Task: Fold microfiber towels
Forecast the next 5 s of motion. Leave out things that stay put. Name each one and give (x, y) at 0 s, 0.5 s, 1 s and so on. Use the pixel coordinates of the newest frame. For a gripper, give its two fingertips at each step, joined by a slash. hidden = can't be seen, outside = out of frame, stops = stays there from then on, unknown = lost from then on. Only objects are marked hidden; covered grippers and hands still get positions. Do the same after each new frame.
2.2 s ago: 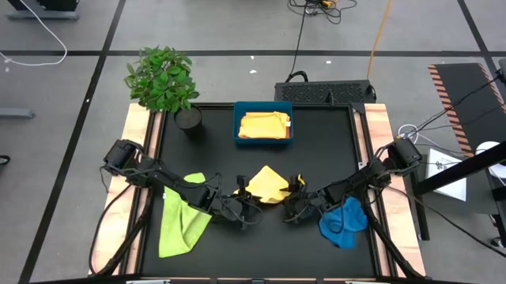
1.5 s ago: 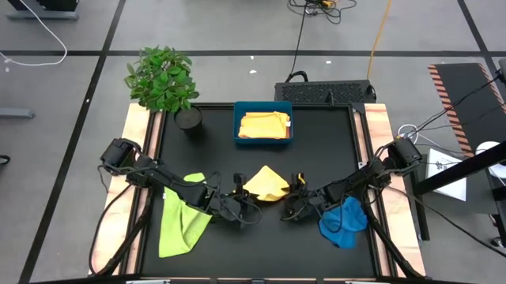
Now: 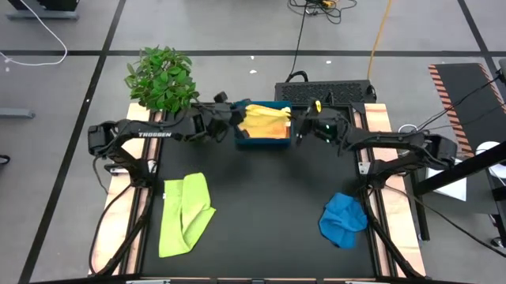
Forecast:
yellow microfiber towel: (264, 118) (265, 112) (266, 107) (266, 101) (263, 101) (263, 103) (263, 113) (264, 122) stops
left gripper: (247, 115)/(247, 113) (247, 111)/(247, 108) (248, 106)/(247, 103) (248, 99)/(247, 97) (246, 100)/(245, 98) (247, 102)/(246, 99) (249, 112)/(248, 110) (249, 124)/(249, 122) (249, 129)/(249, 126) (249, 129)/(249, 126) (257, 125)/(255, 120)
right gripper: (288, 118)/(288, 115) (287, 110)/(287, 108) (286, 103)/(287, 101) (286, 99)/(287, 96) (284, 100)/(285, 98) (283, 102)/(284, 99) (281, 116)/(282, 113) (280, 127)/(281, 125) (280, 128)/(280, 126) (279, 127)/(279, 124) (276, 132)/(277, 124)

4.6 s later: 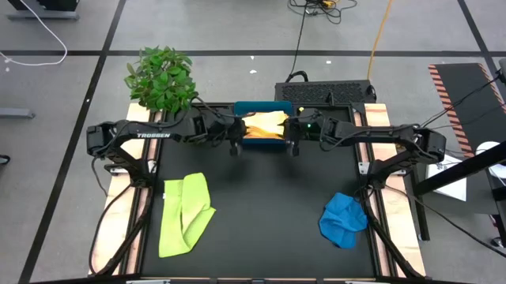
left gripper: (249, 129)/(249, 126) (259, 124)/(257, 118) (258, 130)/(256, 125) (256, 134)/(255, 129) (257, 130)/(255, 124) (257, 135)/(254, 130) (255, 130)/(253, 127) (253, 129)/(252, 126) (253, 141)/(252, 134) (249, 189)/(249, 181) (227, 200)/(228, 193)
right gripper: (278, 126)/(278, 124) (275, 133)/(277, 124) (274, 135)/(276, 126) (274, 135)/(276, 126) (275, 132)/(277, 122) (274, 135)/(276, 125) (275, 133)/(277, 124) (277, 131)/(278, 122) (281, 138)/(282, 128) (285, 179)/(285, 168) (290, 186)/(290, 176)

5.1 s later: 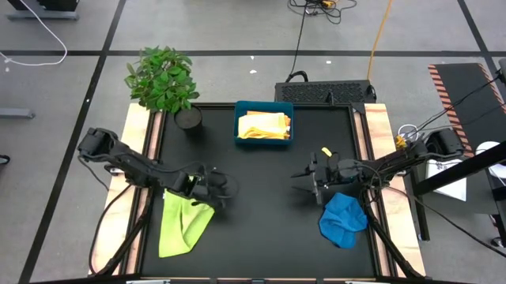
lime green microfiber towel: (184, 215) (184, 215) (184, 215) (186, 215) (187, 215) (187, 215) (192, 210) (204, 200) (214, 192) stops
left gripper: (221, 202)/(224, 195) (196, 198)/(199, 192) (177, 183)/(183, 178) (174, 181)/(176, 178) (176, 181)/(178, 178) (174, 179)/(176, 177) (184, 176)/(185, 174) (209, 170)/(210, 168) (231, 166)/(230, 164) (233, 170)/(232, 168) (235, 174)/(234, 171)
right gripper: (291, 187)/(291, 177) (291, 187)/(291, 177) (292, 188)/(291, 177) (292, 188)/(291, 177) (291, 186)/(290, 176) (291, 186)/(290, 176) (287, 186)/(287, 176) (279, 185)/(278, 175) (270, 184)/(269, 174) (258, 183)/(257, 174) (247, 181)/(244, 174)

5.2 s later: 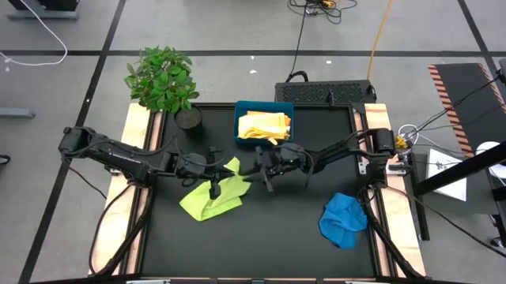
lime green microfiber towel: (216, 192) (216, 192) (232, 195) (234, 195) (237, 195) (238, 193) (240, 191) (253, 189) (251, 198) (254, 188) (255, 187)
left gripper: (236, 175)/(235, 173) (236, 177)/(235, 174) (237, 187)/(236, 179) (246, 176)/(244, 167) (253, 169)/(251, 162) (255, 165)/(254, 162) (247, 162)/(247, 160) (230, 167)/(229, 165) (226, 174)/(225, 171) (225, 165)/(224, 163) (223, 164)/(222, 161)
right gripper: (243, 181)/(240, 174) (245, 181)/(245, 179) (266, 207)/(266, 204) (271, 209)/(270, 207) (273, 210)/(272, 208) (274, 210)/(273, 207) (277, 202)/(276, 200) (284, 189)/(284, 186) (289, 186)/(289, 184) (291, 170)/(291, 167) (292, 167)/(292, 165)

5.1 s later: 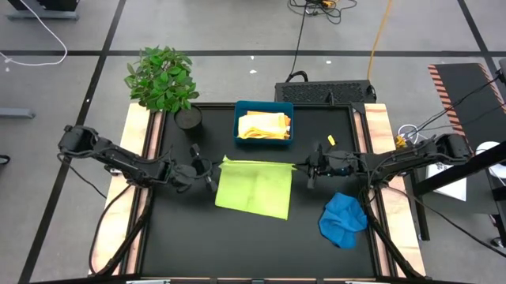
lime green microfiber towel: (255, 187) (255, 192) (255, 194) (255, 196) (255, 197) (255, 197) (255, 198) (255, 200) (256, 203) stops
left gripper: (223, 164)/(222, 162) (226, 170)/(225, 168) (226, 177)/(226, 174) (227, 184)/(227, 181) (225, 196)/(226, 191) (228, 195)/(227, 189) (240, 190)/(240, 185) (250, 198)/(249, 192) (247, 214)/(248, 208) (246, 225)/(248, 219) (245, 215)/(246, 209)
right gripper: (293, 167)/(293, 165) (292, 180)/(292, 177) (290, 191)/(290, 189) (288, 202)/(288, 200) (286, 209)/(286, 206) (284, 208)/(283, 202) (278, 204)/(277, 196) (274, 201)/(273, 192) stops

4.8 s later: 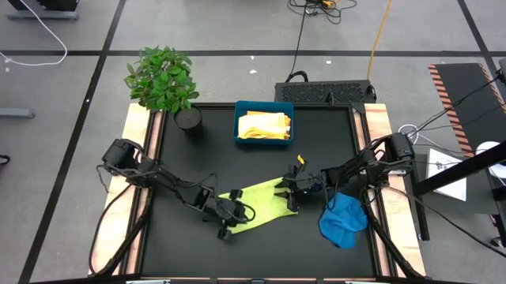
left gripper: (247, 224)/(248, 219) (242, 200)/(244, 195) (242, 199)/(243, 194) (251, 193)/(250, 187) (255, 183)/(255, 177) (259, 178)/(258, 171) (256, 190)/(256, 184) (254, 198)/(253, 192) (251, 206)/(250, 200) (248, 214)/(247, 208) (245, 219)/(244, 213)
right gripper: (274, 195)/(274, 186) (275, 203)/(274, 194) (279, 214)/(277, 205) (276, 211)/(274, 203) (273, 199)/(273, 190) (272, 192)/(272, 182) (274, 207)/(273, 198) (272, 210)/(271, 201) (271, 212)/(270, 204) (270, 215)/(269, 207) (269, 229)/(267, 220)

